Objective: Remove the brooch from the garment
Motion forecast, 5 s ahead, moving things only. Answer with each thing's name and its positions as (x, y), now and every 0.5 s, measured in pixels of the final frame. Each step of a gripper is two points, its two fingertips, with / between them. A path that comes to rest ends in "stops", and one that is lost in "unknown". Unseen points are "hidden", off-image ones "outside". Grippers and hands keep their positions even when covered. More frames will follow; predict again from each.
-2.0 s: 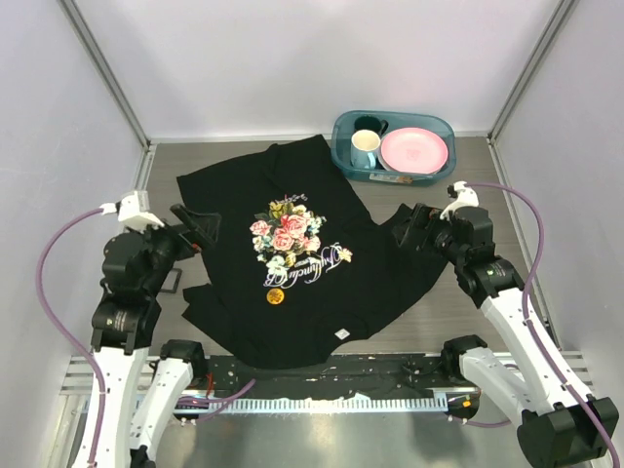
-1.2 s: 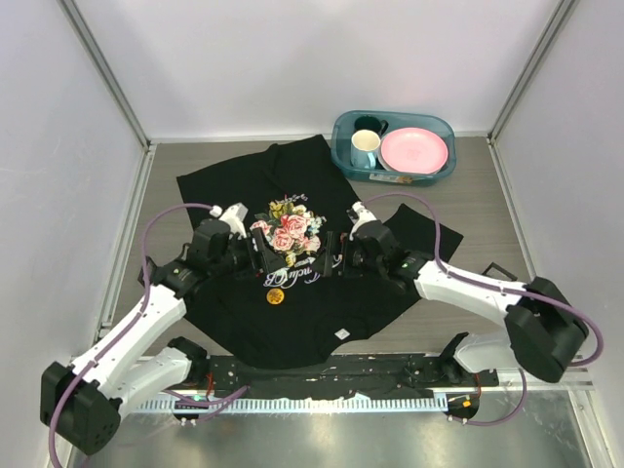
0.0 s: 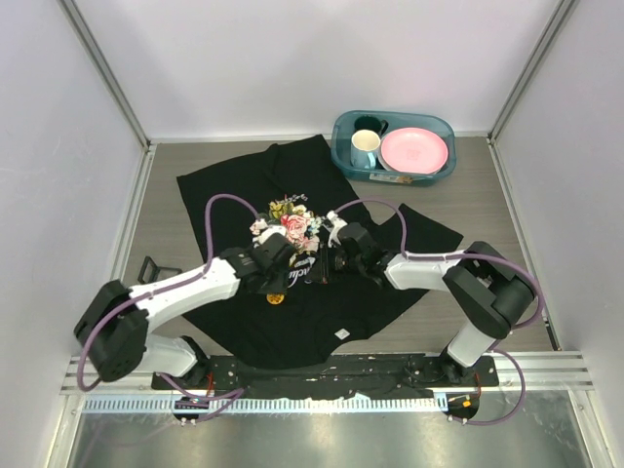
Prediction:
robot's left gripper: (269, 286)/(284, 287) (269, 285)/(288, 288) (269, 292)/(286, 295) (268, 293)/(287, 296) (278, 293)/(282, 294) (276, 292)/(278, 292) (277, 289)/(278, 289) (273, 296)/(273, 296) (270, 297)/(272, 297) (260, 297)/(278, 290) (261, 292)/(273, 288)
robot's right gripper: (306, 278)/(307, 278) (311, 289)/(311, 289) (310, 289)/(310, 289) (310, 290)/(310, 290) (303, 289)/(303, 289) (294, 285)/(294, 285) (285, 291)/(286, 291) (280, 297)/(282, 297) (272, 299)/(274, 299) stops

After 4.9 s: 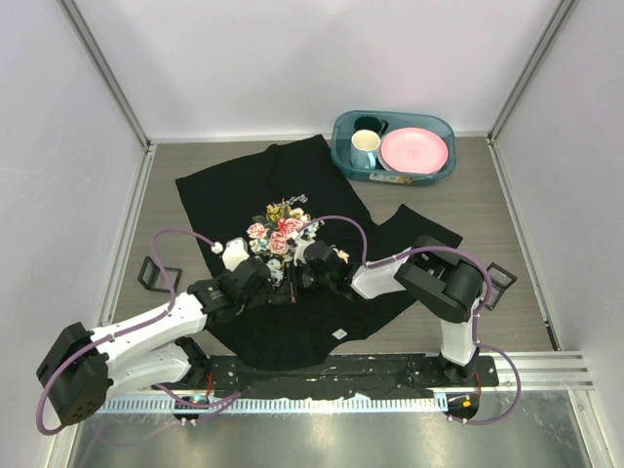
robot's right gripper: (272, 301)/(272, 301) (273, 301)/(273, 301) (267, 295)/(267, 295) (267, 294)/(267, 294) (273, 298)/(273, 298) (280, 292)/(281, 292) (275, 287)/(279, 285) (275, 291)/(281, 287) (278, 286)/(279, 286) stops

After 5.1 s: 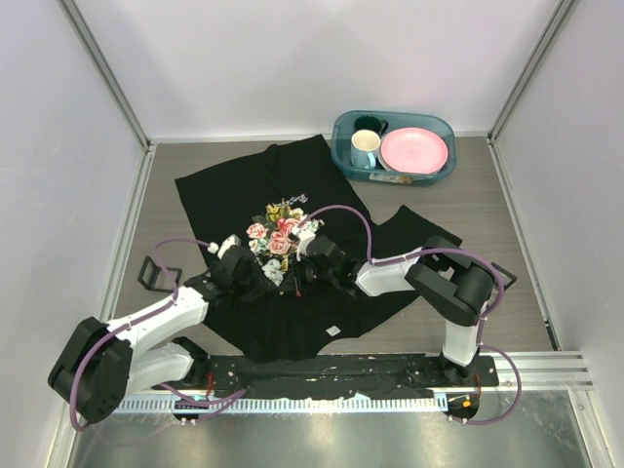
robot's left gripper: (271, 287)/(274, 284) (273, 285)/(276, 283) (277, 284)/(277, 283) (278, 286)/(278, 286) (255, 292)/(266, 284) (245, 301)/(255, 291) (236, 308)/(246, 295) (251, 284)/(271, 272) (292, 267)/(300, 264) (301, 264)/(303, 264) (303, 268)/(303, 268)
robot's right gripper: (280, 287)/(280, 287) (281, 287)/(281, 287) (282, 287)/(282, 287) (284, 288)/(284, 288) (282, 289)/(282, 289) (283, 287)/(283, 287) (299, 285)/(299, 285) (313, 277)/(313, 277) (318, 273)/(318, 273) (314, 273)/(314, 273) (314, 269)/(314, 269)

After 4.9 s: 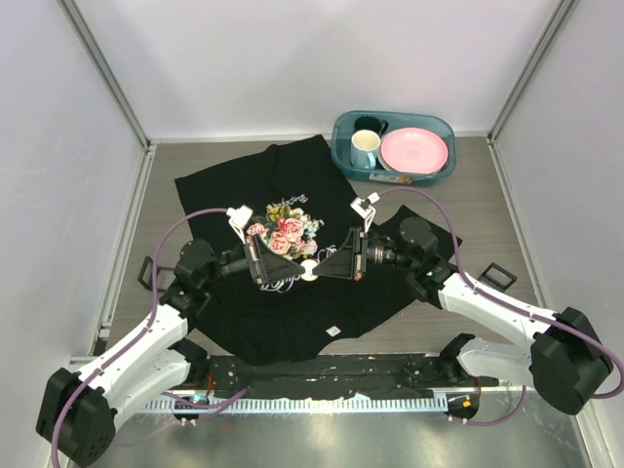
round orange brooch: (308, 270) (306, 266) (303, 260) stops
robot's left gripper: (302, 268)/(303, 268) (302, 266)/(302, 266) (297, 258)/(297, 258) stops
robot's right gripper: (314, 269)/(314, 269) (313, 269)/(313, 268) (309, 270)/(311, 267) (303, 261)/(305, 259) (301, 256)/(302, 256) (299, 256)/(299, 256) (298, 257)/(298, 257) (297, 259)/(297, 259) (298, 257)/(299, 257) (305, 262)/(309, 260) (303, 265)/(308, 261)

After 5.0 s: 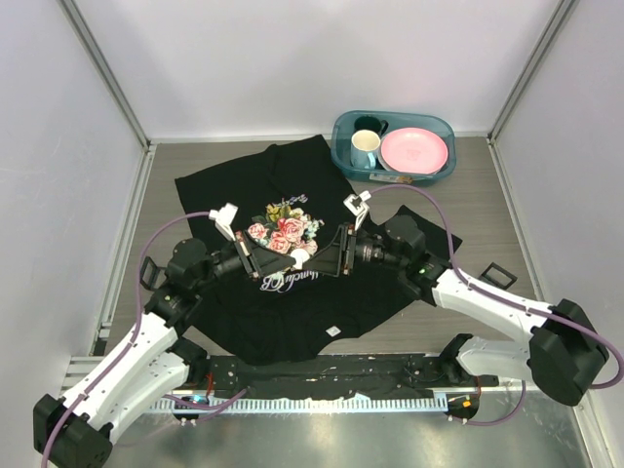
round orange brooch: (299, 258) (299, 258) (298, 257) (297, 257) (296, 257) (296, 260) (298, 260) (297, 259) (297, 262) (298, 261) (359, 241)
robot's left gripper: (294, 259)/(294, 259) (295, 259)/(295, 259) (294, 259)/(294, 259) (293, 258)/(293, 258) (292, 259)/(292, 259) (291, 261)/(291, 261) (292, 261)/(292, 261) (290, 260)/(290, 260) (292, 263)/(292, 263) (293, 263)/(293, 263) (277, 263)/(292, 260)
robot's right gripper: (303, 264)/(307, 261) (300, 260)/(302, 258) (299, 258)/(300, 257) (299, 256)/(299, 256) (298, 256)/(298, 256) (299, 259)/(299, 259) (301, 257)/(302, 257) (314, 249)/(317, 249) (304, 254)/(307, 253) (302, 256)/(302, 256) (363, 237)/(363, 237)

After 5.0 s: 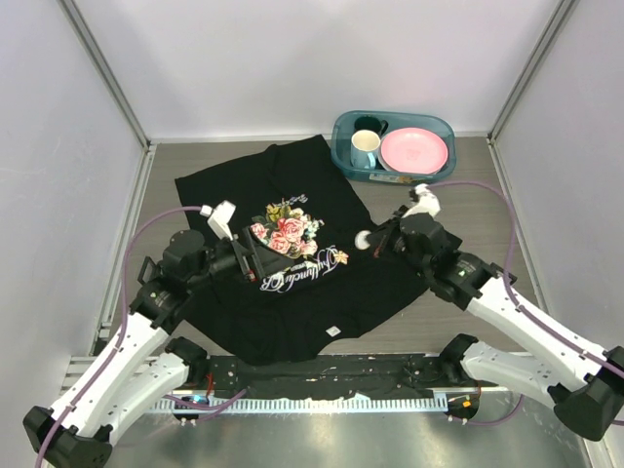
round orange brooch: (364, 240) hidden (487, 276) (490, 283) (491, 283) hidden hidden hidden hidden hidden hidden
robot's left gripper: (277, 262)/(292, 260) (280, 270)/(297, 267) (283, 272)/(299, 269) (285, 271)/(301, 268) (284, 270)/(300, 268) (284, 271)/(299, 269) stops
robot's right gripper: (370, 236)/(370, 236) (474, 259)/(474, 259) (493, 272)/(493, 272) (496, 278)/(496, 278) (497, 279)/(497, 279) (500, 284)/(500, 284) (498, 286)/(498, 286) (499, 289)/(499, 289) (498, 290)/(498, 290) (495, 288)/(497, 289) (493, 286)/(499, 289)

